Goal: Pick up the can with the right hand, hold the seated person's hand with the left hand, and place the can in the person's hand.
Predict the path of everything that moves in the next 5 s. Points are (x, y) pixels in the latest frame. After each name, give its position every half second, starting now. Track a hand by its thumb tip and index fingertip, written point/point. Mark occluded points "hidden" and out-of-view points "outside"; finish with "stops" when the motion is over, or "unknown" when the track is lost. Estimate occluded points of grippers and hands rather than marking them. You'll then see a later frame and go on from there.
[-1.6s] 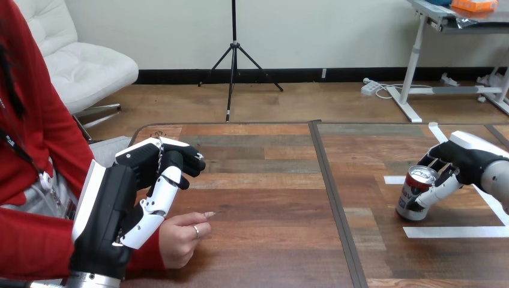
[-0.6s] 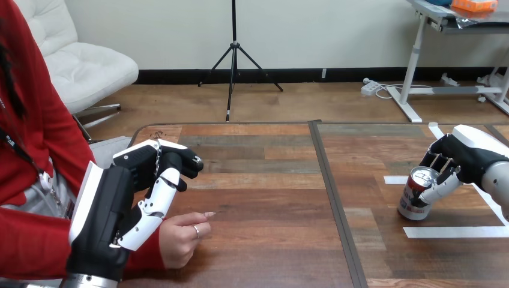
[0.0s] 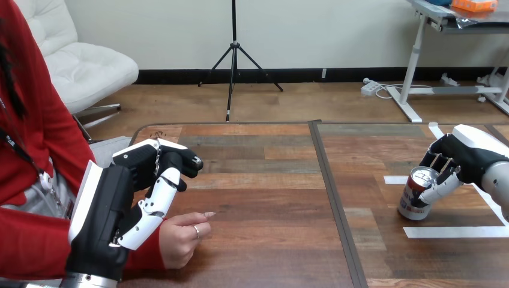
left robot hand: (173, 156)/(200, 166) (183, 163)/(203, 170) (192, 177)/(205, 174) (195, 218)/(203, 182) (194, 262)/(201, 195) (189, 275)/(199, 200) (183, 277)/(192, 202) (175, 277)/(184, 203) (169, 274)/(175, 201) (163, 270)/(166, 197) (159, 266)/(160, 194)
person's hand: (214, 214)/(207, 227) (214, 214)/(207, 227) (214, 214)/(207, 227) (214, 214)/(207, 227) (215, 214)/(207, 227) (214, 214)/(207, 227) (214, 214)/(207, 227) (214, 214)/(207, 227) (216, 216)/(208, 228) (219, 218)/(211, 231) (225, 223)/(216, 234)

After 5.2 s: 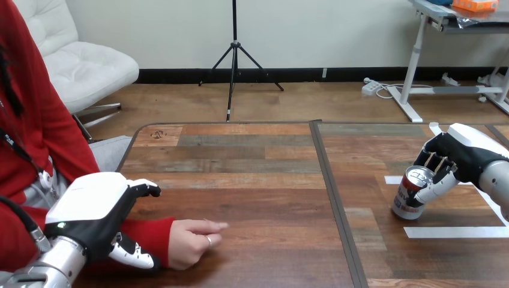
left robot hand: (158, 265)/(158, 193) (160, 262)/(159, 192) (159, 268)/(161, 200) (158, 274)/(165, 208) (157, 276)/(169, 210) (156, 270)/(171, 208) (155, 264)/(171, 206) (156, 262)/(172, 207) (157, 263)/(167, 207) (157, 262)/(164, 207) (158, 261)/(163, 207)
person's hand: (227, 225)/(219, 235) (232, 230)/(222, 238) (235, 232)/(226, 240) (238, 234)/(228, 242) (239, 235)/(228, 243) (240, 235)/(229, 243) (240, 234)/(230, 242) (241, 230)/(232, 238) (243, 227)/(233, 235) stops

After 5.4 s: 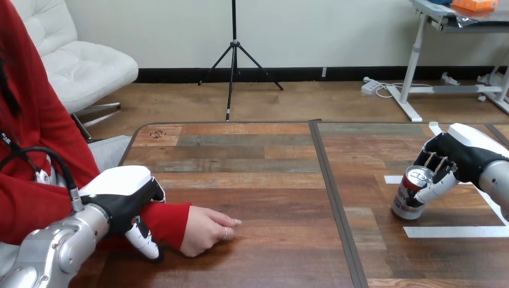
red and silver can: (413, 193) (412, 192) (409, 191) (395, 188) (380, 180) (364, 172) (349, 166) (337, 163) (329, 161) (321, 160) (318, 159)
left robot hand: (160, 259)/(163, 207) (165, 253)/(165, 202) (170, 246)/(166, 197) (174, 237)/(167, 189) (179, 233)/(171, 185) (185, 229)/(175, 181) (189, 228)/(178, 181) (195, 225)/(183, 179) (202, 219)/(190, 173) (210, 213)/(197, 168) (218, 208)/(204, 164)
right robot hand: (408, 202)/(414, 168) (407, 201)/(413, 167) (403, 200)/(409, 166) (391, 198)/(396, 163) (375, 191)/(380, 155) (360, 183)/(364, 146) (346, 179)/(349, 141) (334, 175)/(337, 137) (326, 173)/(328, 136) (319, 172)/(320, 134) (315, 171)/(316, 133)
person's hand: (241, 222)/(232, 231) (241, 215)/(234, 226) (241, 207)/(238, 220) (243, 195)/(249, 211) (246, 189)/(258, 210) (249, 182)/(268, 208) (251, 180)/(272, 207) (255, 176)/(277, 203) (260, 168)/(283, 197) (264, 161)/(289, 190) (271, 156)/(296, 186)

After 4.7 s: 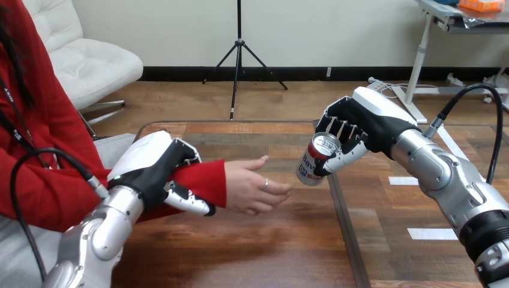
red and silver can: (318, 159) (317, 159) (317, 158) (312, 157) (301, 155) (292, 152) (290, 152) (290, 153) (291, 148) (292, 144) (304, 135)
left robot hand: (213, 211)/(200, 166) (220, 207)/(206, 162) (228, 202)/(213, 158) (233, 200)/(218, 157) (234, 201)/(219, 158) (236, 201)/(220, 159) (237, 201)/(221, 159) (238, 200)/(221, 158) (240, 195)/(223, 152) (243, 189)/(224, 145) (256, 173)/(234, 134)
right robot hand: (316, 171)/(317, 134) (315, 171)/(316, 133) (314, 171)/(315, 133) (310, 170)/(310, 132) (300, 170)/(300, 131) (290, 168)/(290, 129) (288, 168)/(287, 128) (286, 168)/(286, 128) (285, 164)/(284, 126) (284, 160)/(283, 124) (268, 143)/(273, 111)
person's hand: (266, 158)/(292, 188) (274, 155)/(298, 184) (281, 152)/(305, 181) (285, 151)/(310, 181) (283, 150)/(311, 182) (277, 147)/(309, 181) (276, 146)/(305, 176) (277, 147)/(302, 174) (279, 144)/(302, 171) (280, 141)/(302, 168) (284, 130)/(311, 158)

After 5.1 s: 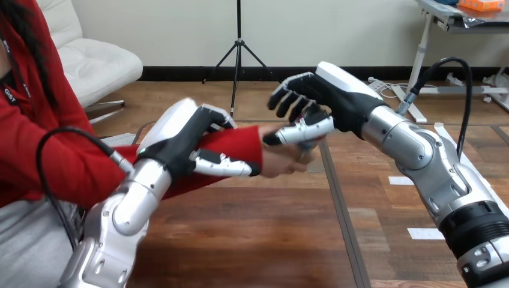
red and silver can: (307, 133) (316, 129) (327, 139) (331, 144) (332, 146) (325, 140) (315, 142) (321, 153) (331, 163) (308, 176) (250, 180)
left robot hand: (259, 169)/(236, 131) (275, 164)/(255, 122) (292, 163)/(271, 125) (298, 160)/(275, 126) (301, 155)/(278, 126) (300, 159)/(275, 135) (295, 167)/(271, 143) (291, 178)/(270, 147) (293, 172)/(267, 102) (297, 156)/(268, 111) (301, 156)/(273, 130)
right robot hand: (264, 139)/(270, 107) (258, 118)/(265, 99) (263, 108)/(269, 101) (270, 111)/(274, 106) (278, 115)/(280, 111) (281, 112)/(280, 107) (282, 111)/(280, 106) (283, 108)/(282, 106) (285, 104)/(283, 105) (287, 97)/(285, 101) (292, 93)/(285, 96)
person's hand: (285, 127)/(313, 155) (298, 125)/(327, 152) (308, 130)/(336, 160) (311, 132)/(335, 162) (311, 133)/(332, 163) (302, 127)/(323, 156) (292, 126)/(315, 159) (305, 132)/(318, 168) (313, 145)/(321, 178) (292, 161)/(303, 192) (230, 174)/(247, 197)

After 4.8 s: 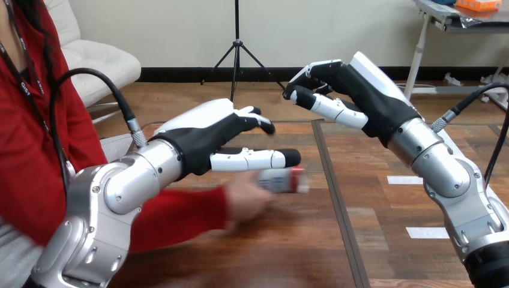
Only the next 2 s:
red and silver can: (278, 180) (208, 180) hidden hidden (142, 166)
left robot hand: (300, 158)/(273, 132) (302, 153)/(274, 127) (304, 115)/(285, 81) (267, 107)/(272, 106) (231, 100)/(259, 132)
right robot hand: (290, 94)/(285, 98) (293, 92)/(285, 92) (303, 83)/(289, 80) (319, 89)/(306, 97) (334, 96)/(323, 114)
person's hand: (258, 171)/(272, 197) (188, 177)/(208, 197) (134, 161)/(163, 189) (132, 164)/(159, 187) (130, 167)/(154, 186)

